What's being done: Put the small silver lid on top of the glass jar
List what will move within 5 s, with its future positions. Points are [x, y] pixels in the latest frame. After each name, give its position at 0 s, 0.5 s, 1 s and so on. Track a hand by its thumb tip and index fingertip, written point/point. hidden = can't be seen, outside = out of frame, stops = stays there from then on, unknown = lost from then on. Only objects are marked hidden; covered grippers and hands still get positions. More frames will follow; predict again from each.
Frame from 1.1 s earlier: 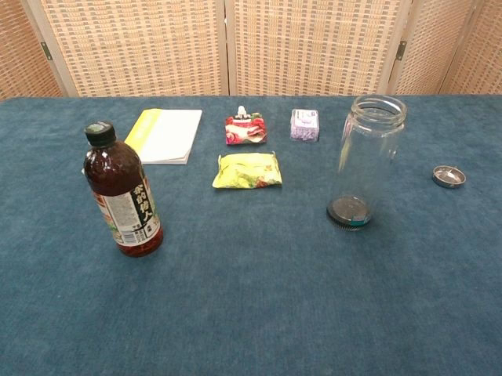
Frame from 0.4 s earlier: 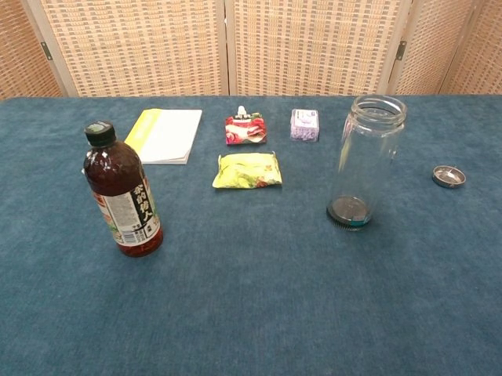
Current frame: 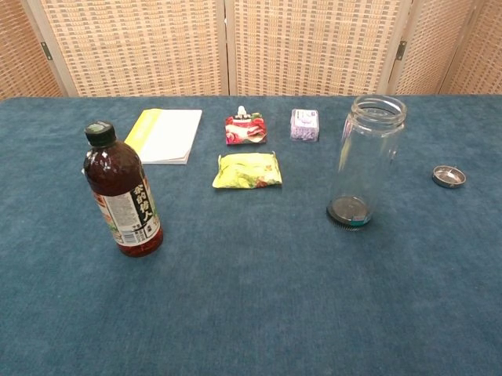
small silver lid: [449, 176] [449, 176] [449, 176] [449, 176] [449, 176] [449, 176] [449, 176] [448, 176] [447, 176] [449, 175] [445, 157]
grey and black robot hand: outside outside [500, 148]/[489, 136] [499, 161]/[476, 153] [481, 166]/[460, 156] [466, 170]/[447, 161] [464, 174]/[446, 166] [459, 174]/[447, 171] [451, 171]/[445, 174] [448, 166]/[444, 169] [445, 145]/[440, 149]

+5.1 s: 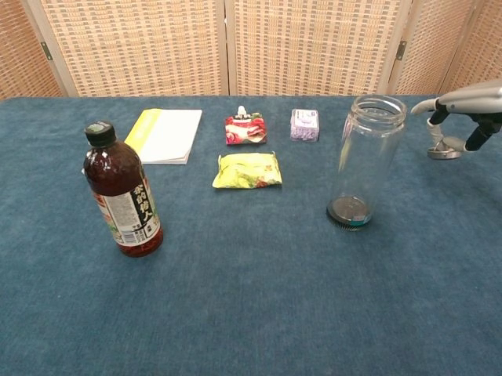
small silver lid: [444, 153] [432, 92] [416, 63] [400, 72] [393, 77] [385, 93] [382, 103] [378, 117] stops
grey and black robot hand: [444, 140]/[439, 144] [435, 77]/[428, 82] [417, 43]/[413, 52] [402, 50]/[397, 62] [394, 55]/[390, 67] [386, 72]/[381, 84] [387, 83]/[377, 90] [408, 94]/[370, 80] [449, 77]/[396, 55] outside outside

